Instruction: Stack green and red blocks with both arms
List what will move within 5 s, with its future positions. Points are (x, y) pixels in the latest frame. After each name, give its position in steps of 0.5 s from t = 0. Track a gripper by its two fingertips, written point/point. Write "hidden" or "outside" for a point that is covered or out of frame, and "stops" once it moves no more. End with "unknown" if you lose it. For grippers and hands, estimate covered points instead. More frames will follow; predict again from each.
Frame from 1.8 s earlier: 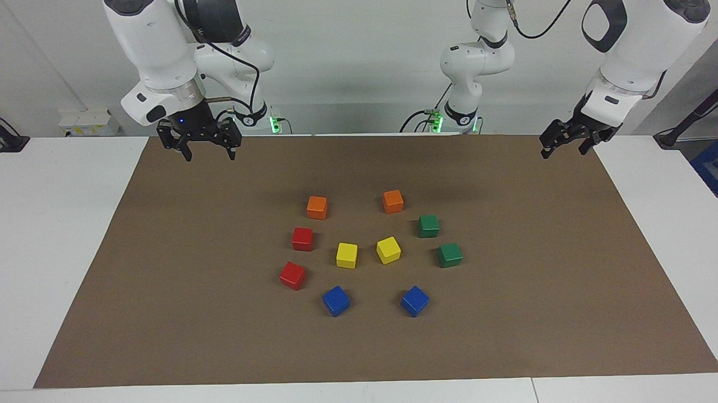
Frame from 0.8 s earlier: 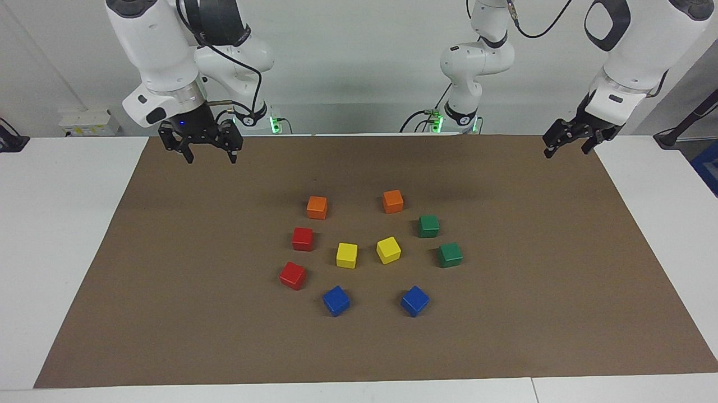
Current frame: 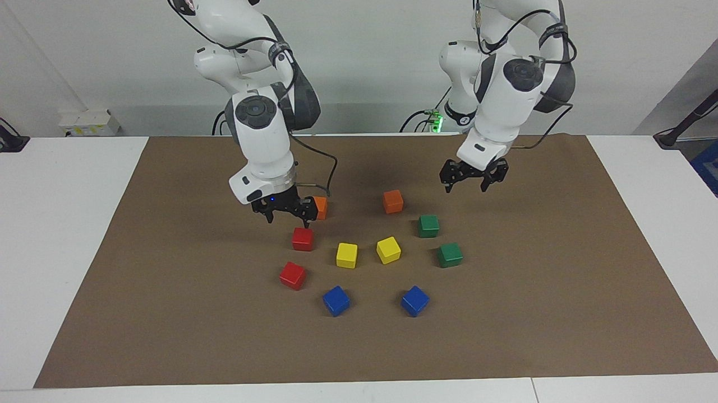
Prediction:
red block: (303, 238) (303, 238) (303, 238) (303, 238) (303, 239) (304, 240) (304, 239) (285, 238) (214, 240) (207, 244) (211, 245)
green block: (429, 226) (429, 226) (429, 226) (429, 226) (428, 226) (427, 227) (442, 223) (505, 200) (556, 192) (555, 198) (549, 204)
robot's left gripper: (449, 191)/(482, 190) (423, 210)/(453, 210) (418, 219)/(448, 220) (412, 225)/(441, 226) (409, 223)/(437, 224) (414, 225)/(431, 225) (424, 222)/(442, 222) (495, 196)/(513, 196) (542, 189)/(560, 191) (537, 196)/(554, 198) (535, 202)/(551, 203)
robot's right gripper: (272, 221)/(305, 226) (288, 236)/(318, 244) (294, 238)/(323, 245) (292, 238)/(322, 245) (289, 238)/(319, 245) (286, 238)/(316, 244) (288, 236)/(316, 242) (290, 233)/(307, 235) (201, 239)/(222, 237) (198, 243)/(218, 241) (202, 245)/(221, 243)

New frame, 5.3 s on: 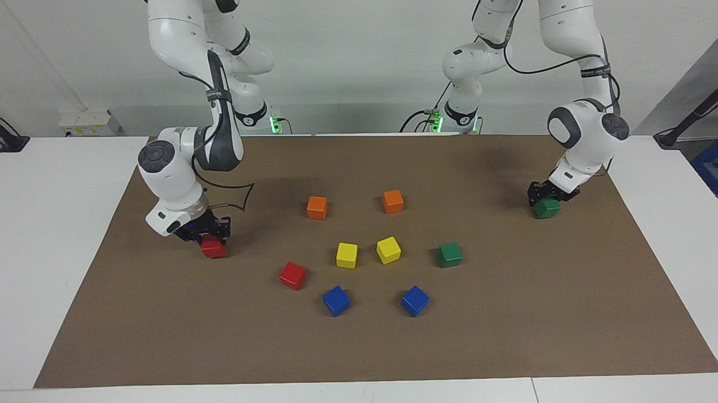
green block: (450, 255) (450, 255) (450, 255) (450, 255) (450, 255) (450, 255) (450, 255) (450, 255) (451, 255) (453, 255) (482, 239)
robot's left gripper: (533, 205)/(549, 206) (531, 206)/(547, 206) (531, 204)/(557, 205) (541, 200)/(573, 202) (473, 214)/(505, 213) (446, 238)/(477, 236) (437, 251)/(467, 249) (437, 257)/(467, 255) (435, 259)/(465, 258) (442, 260)/(459, 260) (458, 250)/(476, 249)
robot's right gripper: (204, 245)/(222, 243) (204, 247)/(223, 246) (204, 248)/(223, 246) (195, 246)/(226, 244) (179, 227)/(215, 223) (224, 228)/(262, 231) (262, 254)/(297, 262) (272, 268)/(304, 278) (276, 276)/(307, 286) stops

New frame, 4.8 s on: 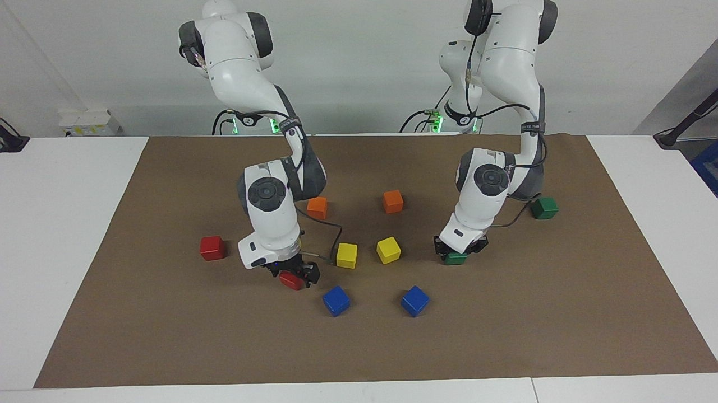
red block: (293, 275) (291, 273) (281, 260) (227, 232) (200, 238) (200, 239) (203, 238) stops
green block: (454, 254) (516, 221) (566, 196) (560, 197) (557, 197) stops
robot's left gripper: (444, 259)/(461, 258) (499, 224)/(518, 223) (553, 199)/(571, 201) (546, 201)/(563, 202) (545, 202)/(561, 202) (545, 204)/(562, 204) (544, 205)/(560, 205) (544, 206)/(560, 205) (538, 204)/(564, 203) (546, 199)/(575, 198) (564, 182)/(596, 182)
robot's right gripper: (277, 275)/(307, 285) (282, 275)/(302, 282) (268, 259)/(288, 262) (213, 229)/(235, 226) (190, 243)/(211, 240) (188, 240)/(209, 238) (194, 242)/(214, 240) (196, 241)/(216, 239) (197, 241)/(216, 239) (197, 240)/(216, 238) (189, 239)/(221, 236)

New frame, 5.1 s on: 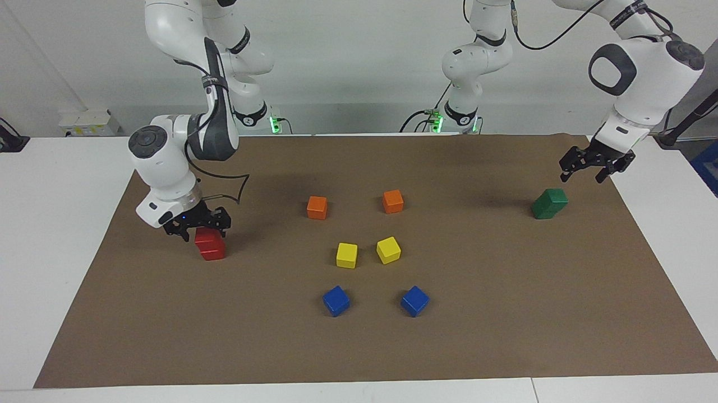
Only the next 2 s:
robot's left gripper: (565, 180)/(598, 180) (558, 169)/(590, 165) (557, 147)/(590, 143) (548, 142)/(583, 139) (549, 145)/(585, 142)
robot's right gripper: (189, 239)/(222, 236) (183, 234)/(218, 230) (170, 184)/(209, 180) (166, 151)/(206, 147) (164, 160)/(204, 156)

